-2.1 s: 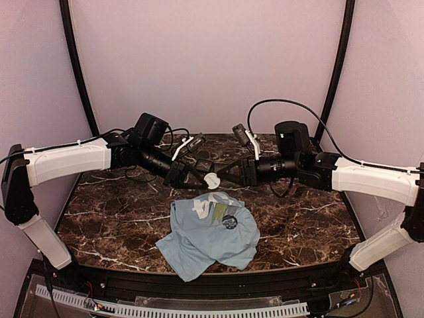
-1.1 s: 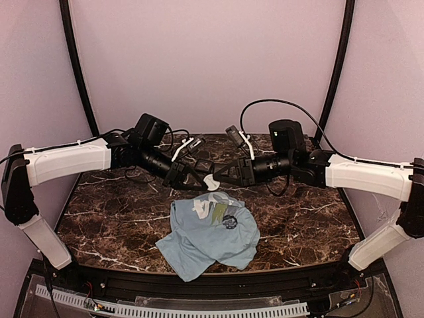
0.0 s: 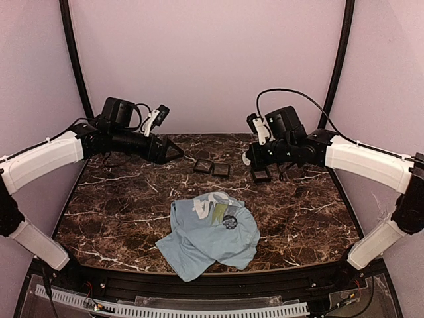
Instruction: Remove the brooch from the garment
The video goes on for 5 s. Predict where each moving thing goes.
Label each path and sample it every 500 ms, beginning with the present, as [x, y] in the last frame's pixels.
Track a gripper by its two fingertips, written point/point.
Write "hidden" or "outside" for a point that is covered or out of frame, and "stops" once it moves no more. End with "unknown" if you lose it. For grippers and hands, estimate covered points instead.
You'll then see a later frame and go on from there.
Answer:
round blue brooch with white back: [247, 158] hidden [256, 158] [257, 161] [258, 166] [261, 174] [261, 174] [261, 174] [261, 174] [261, 174] hidden
left gripper: [184, 154]/[184, 152] [157, 135]/[157, 133] [154, 134]/[154, 133] [154, 134]/[154, 133] [154, 134]/[154, 133] [154, 134]/[154, 133] [155, 134]/[155, 133] [156, 134]/[156, 133] [162, 138]/[162, 136] [201, 180]/[201, 176] [213, 205]/[213, 201]
right gripper: [246, 156]/[246, 154] [255, 159]/[257, 158] [255, 160]/[257, 159] [256, 163]/[258, 162] [256, 167]/[260, 166] [254, 173]/[263, 170] [253, 174]/[264, 171] [253, 170]/[262, 167] [256, 155]/[256, 152] [244, 201]/[246, 197] [238, 208]/[240, 205]

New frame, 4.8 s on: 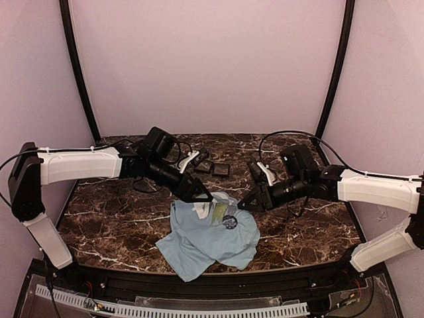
round dark patterned brooch with white back: [230, 222] [231, 221] [233, 221] [234, 221] [236, 221] [236, 207] [235, 208] [233, 209] [230, 209] hidden hidden
left gripper: [212, 200]/[211, 195] [215, 217]/[217, 212] [217, 231]/[218, 226] [215, 233]/[215, 231] [217, 231]/[217, 229] [217, 205]/[217, 203] [217, 203]/[217, 201] stops
right gripper: [237, 207]/[238, 204] [241, 211]/[242, 208] [243, 212]/[244, 209] [244, 212]/[244, 209] [245, 206]/[246, 204] [239, 190]/[243, 186] [226, 198]/[229, 194] [228, 209]/[231, 205] [224, 210]/[228, 207] [225, 208]/[228, 205] [227, 203]/[229, 201]

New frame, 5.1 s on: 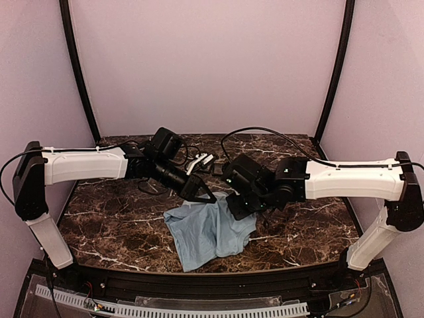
round dark patterned brooch with white back: hidden hidden [233, 192] [229, 195] [223, 204] [222, 206] [222, 206] [221, 207] [221, 204] [222, 197] [221, 197]
left gripper: [216, 201]/[216, 199] [216, 202]/[216, 200] [215, 204]/[215, 201] [215, 206]/[215, 201] [215, 205]/[216, 200] [217, 208]/[217, 204] [217, 210]/[218, 208] [217, 211]/[217, 209] [217, 209]/[217, 207] [217, 202]/[217, 200] [217, 202]/[217, 200]
right gripper: [227, 202]/[229, 200] [229, 200]/[231, 198] [232, 198]/[233, 196] [230, 200]/[231, 198] [225, 208]/[225, 206] [224, 210]/[224, 208] [224, 210]/[224, 208] [223, 210]/[224, 208] [223, 208]/[224, 206] [224, 204]/[225, 201] [222, 203]/[222, 201]

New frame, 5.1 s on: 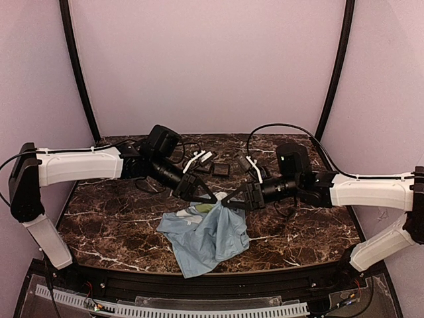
right gripper: [221, 203]/[222, 201] [221, 204]/[221, 201] [220, 204]/[221, 201] [218, 204]/[219, 201] [217, 203]/[217, 200] [222, 201]/[223, 198] [227, 193]/[228, 190] [221, 200]/[222, 197] [221, 198]/[221, 196] [222, 195]/[223, 193] [223, 195]/[223, 193]

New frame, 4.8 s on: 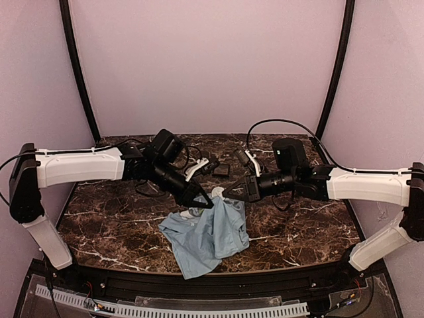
round dark patterned brooch with white back: [218, 193] [221, 193] [230, 193] [232, 181] [219, 184] [215, 187] [215, 186] [215, 182] stops
left gripper: [213, 207]/[213, 205] [213, 205]/[213, 203] [210, 199]/[210, 197] [210, 197]/[209, 192] [211, 191]/[210, 186] [211, 189]/[211, 186] [211, 188]/[211, 186] [211, 184]/[211, 182] stops
right gripper: [222, 195]/[223, 193] [225, 195]/[225, 193] [234, 194]/[234, 192] [235, 182]/[236, 180] [223, 185]/[224, 183] [219, 187]/[220, 185] [218, 187]/[218, 185] [215, 188]/[215, 185] [213, 187]/[214, 185] stops

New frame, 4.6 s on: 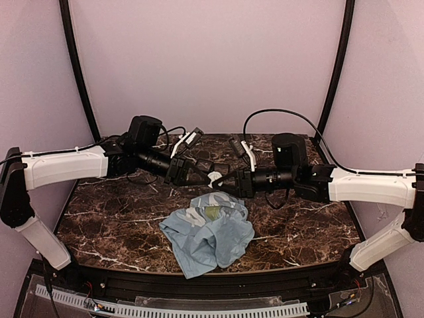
round dark patterned brooch with white back: [215, 180] [214, 179] [213, 179] [212, 180] [213, 183] [213, 183] [216, 176] [220, 166] [224, 161] hidden hidden
left gripper: [211, 182]/[211, 180] [210, 181]/[210, 179] [209, 181]/[209, 179] [209, 182]/[209, 180] [209, 185]/[209, 183] [209, 185]/[209, 183] [203, 179]/[203, 176] [194, 169]/[194, 166] [162, 146]/[162, 144] [125, 133]/[124, 131] [122, 138]/[119, 136]
right gripper: [212, 185]/[213, 184] [211, 184]/[212, 182] [211, 183]/[211, 181] [213, 180]/[214, 178] [218, 178]/[219, 175] [217, 183]/[218, 180] [219, 178]/[219, 176] [222, 167]/[223, 165] stops

